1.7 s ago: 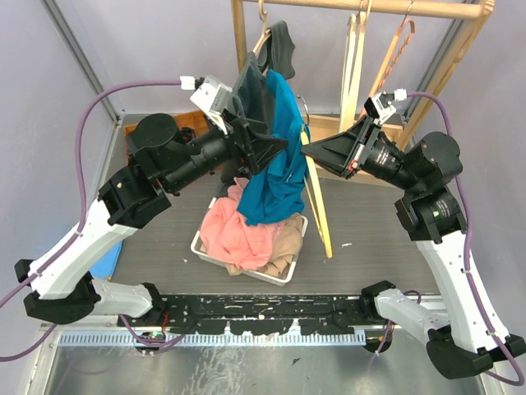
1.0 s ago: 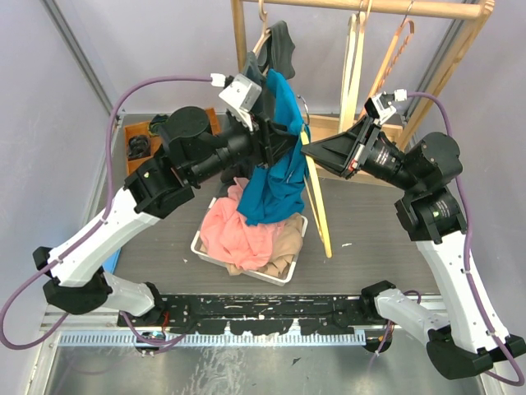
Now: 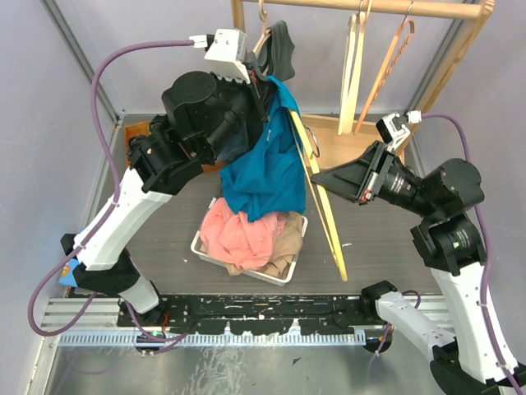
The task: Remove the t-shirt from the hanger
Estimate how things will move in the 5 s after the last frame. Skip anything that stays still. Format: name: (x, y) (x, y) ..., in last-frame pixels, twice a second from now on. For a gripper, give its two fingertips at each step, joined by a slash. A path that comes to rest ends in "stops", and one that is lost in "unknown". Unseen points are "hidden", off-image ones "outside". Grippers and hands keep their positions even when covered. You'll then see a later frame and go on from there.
teal t-shirt: (266, 162) (264, 163) (261, 164) (257, 165) (241, 164) (225, 163) (217, 168) (219, 175) (224, 179) (229, 182) (231, 183)
yellow hanger: (316, 185) (322, 189) (329, 193) (332, 191) (320, 172) (308, 153) (302, 123) (301, 97) (302, 82) (302, 67) (306, 60)
robot's left gripper: (272, 81)/(272, 81) (254, 68)/(254, 68) (249, 77)/(249, 77) (248, 94)/(248, 94) (244, 101)/(244, 101) (208, 88)/(208, 88) (180, 74)/(180, 74) (190, 84)/(190, 84) (206, 95)/(206, 95) (214, 101)/(214, 101) (227, 101)/(227, 101)
robot's right gripper: (313, 174)/(313, 175) (323, 201)/(322, 201) (333, 207)/(332, 206) (335, 198)/(334, 198) (321, 177)/(321, 177) (306, 145)/(306, 146) (294, 108)/(294, 109) (297, 72)/(298, 74) (310, 46)/(310, 48) (308, 33)/(309, 35) (315, 25)/(315, 27)

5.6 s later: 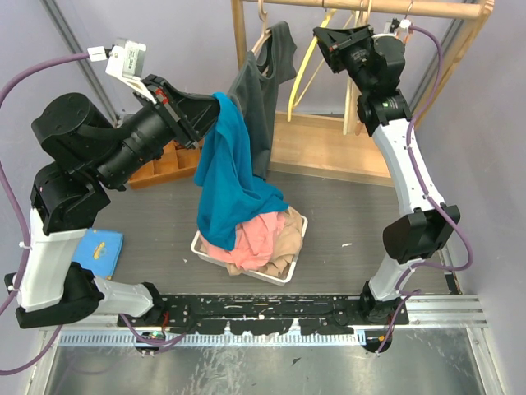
teal t-shirt: (233, 183) (233, 183) (232, 182) (232, 173) (219, 147) (210, 145) (222, 172) (238, 196) (242, 216) (246, 232) (250, 240)
yellow hanger: (309, 62) (314, 64) (319, 66) (322, 69) (323, 66) (320, 65) (323, 65) (329, 62) stops
robot's left gripper: (227, 100)/(227, 100) (227, 99)/(227, 99) (223, 99)/(223, 99) (221, 79)/(221, 79) (184, 16)/(184, 16) outside (202, 78)/(202, 78) (251, 136)/(251, 136) (246, 183)/(246, 183) (240, 222)/(240, 222) (251, 242)/(251, 242)
robot's right gripper: (317, 31)/(317, 34) (319, 37)/(320, 44) (324, 35)/(324, 44) (336, 32)/(339, 41) (367, 32)/(378, 44) (368, 71)/(393, 85) (369, 97)/(396, 108) (370, 110)/(397, 119) (363, 112)/(389, 120) (352, 110)/(377, 118) (345, 109)/(370, 116)

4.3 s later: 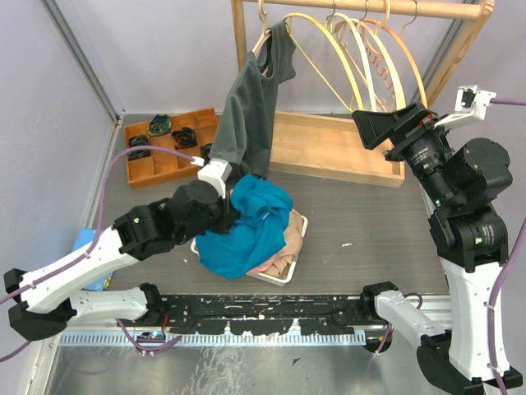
teal t-shirt: (245, 230) (249, 238) (253, 244) stops
pale wooden hanger: (261, 49) (261, 49) (261, 49) (261, 49) (261, 49) (261, 49) (261, 49) (261, 49) (261, 50) (257, 53) (253, 56)
robot's left gripper: (237, 213)/(237, 213) (251, 232)/(251, 232) (253, 247)/(253, 247) (236, 224)/(259, 232) (203, 187)/(238, 194) (198, 129)/(235, 138) (194, 79)/(235, 83) (209, 96)/(246, 101) (206, 117)/(235, 122) (221, 112)/(224, 112) (223, 109)/(223, 109)
robot's right gripper: (355, 110)/(381, 118) (345, 109)/(370, 117) (346, 102)/(369, 109) (332, 76)/(351, 89) (332, 72)/(350, 84) (329, 72)/(346, 83) (330, 70)/(345, 82) (332, 75)/(350, 83) stops

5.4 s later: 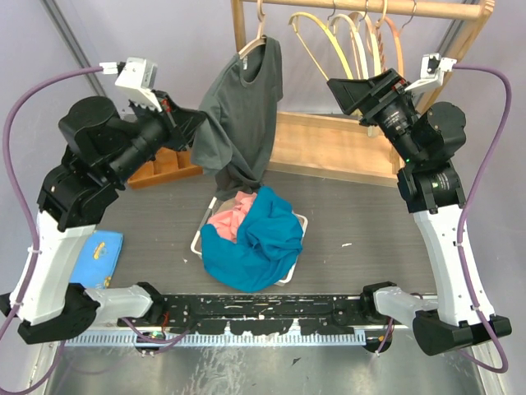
yellow hanger: (327, 63) (326, 65) (322, 67) (323, 69) (321, 68) (319, 66) stops
dark grey t-shirt: (239, 120) (236, 120) (242, 123) (247, 128) (248, 130) (250, 129) (250, 129) (247, 127) (241, 124) (240, 128) (245, 132)
pale wooden hanger: (249, 58) (246, 60) (251, 61) (258, 61) (260, 60) (261, 60) (261, 60) (257, 61) (248, 63) (249, 65) (255, 65)
robot's left gripper: (203, 113)/(203, 113) (194, 120)/(194, 120) (208, 138)/(208, 138) (222, 141)/(223, 141) (221, 128)/(240, 131) (237, 113)/(259, 118) (247, 113)/(251, 114) (244, 114)/(244, 114) (217, 114)/(217, 114) (220, 128)/(220, 128) (224, 134)/(224, 134)

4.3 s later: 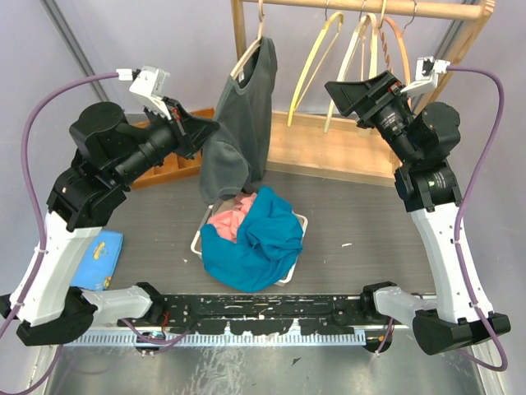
dark grey t-shirt: (238, 127) (243, 131) (248, 135) (250, 136) (250, 137) (250, 137) (250, 137) (250, 135) (248, 136) (248, 135) (251, 128)
pale wooden hanger: (247, 65) (253, 65) (259, 64) (260, 64) (260, 64) (260, 64) (260, 64) (259, 63) stops
robot's left gripper: (217, 123)/(217, 123) (222, 134)/(222, 134) (235, 131)/(235, 131) (238, 131)/(238, 131) (240, 131)/(240, 131) (241, 132)/(241, 132) (241, 132)/(241, 132) (241, 132)/(241, 132) (237, 151)/(237, 151) (232, 153)/(232, 153) (234, 134)/(240, 134)
robot's right gripper: (329, 83)/(347, 92) (329, 84)/(347, 93) (328, 74)/(345, 82) (289, 60)/(305, 68) (263, 64)/(278, 72) (252, 69)/(265, 77) (248, 70)/(261, 78) (249, 72)/(255, 76) (248, 74)/(253, 77) (247, 73)/(252, 76) (256, 76)/(260, 79)

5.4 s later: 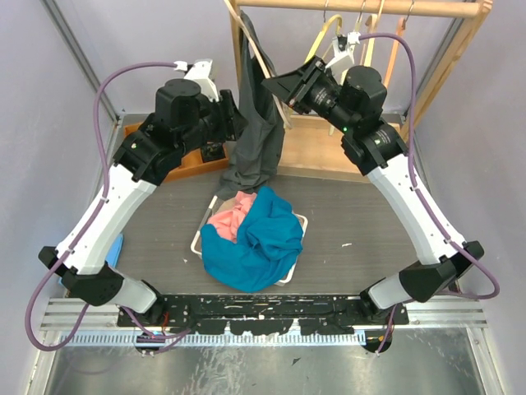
yellow hanger: (314, 66) (318, 66) (317, 67) (318, 69) (321, 70) stops
dark grey t-shirt: (256, 122) (257, 126) (262, 125) (266, 126) (269, 129) (270, 130) (272, 133) (271, 134) (269, 138) (263, 141) (256, 144)
pale wooden hanger: (259, 60) (261, 71) (276, 74) (288, 79) (292, 88) (292, 91) (293, 100) (303, 114) (313, 137) (318, 121) (322, 103)
robot's left gripper: (229, 120)/(245, 120) (225, 108)/(242, 107) (222, 99)/(239, 98) (241, 89)/(259, 90) (256, 79)/(274, 81) (265, 78)/(279, 80) (274, 78)/(274, 78) (266, 62)/(266, 62) (254, 60)/(254, 60) (251, 60)/(251, 60) (247, 71)/(247, 71)
robot's right gripper: (265, 82)/(269, 84) (269, 93)/(272, 96) (281, 92)/(284, 95) (298, 106)/(301, 109) (304, 116)/(306, 119) (302, 118)/(305, 120) (303, 125)/(305, 128) (316, 141)/(317, 143) (329, 165)/(330, 166) (347, 170)/(348, 171) (335, 142)/(336, 144)

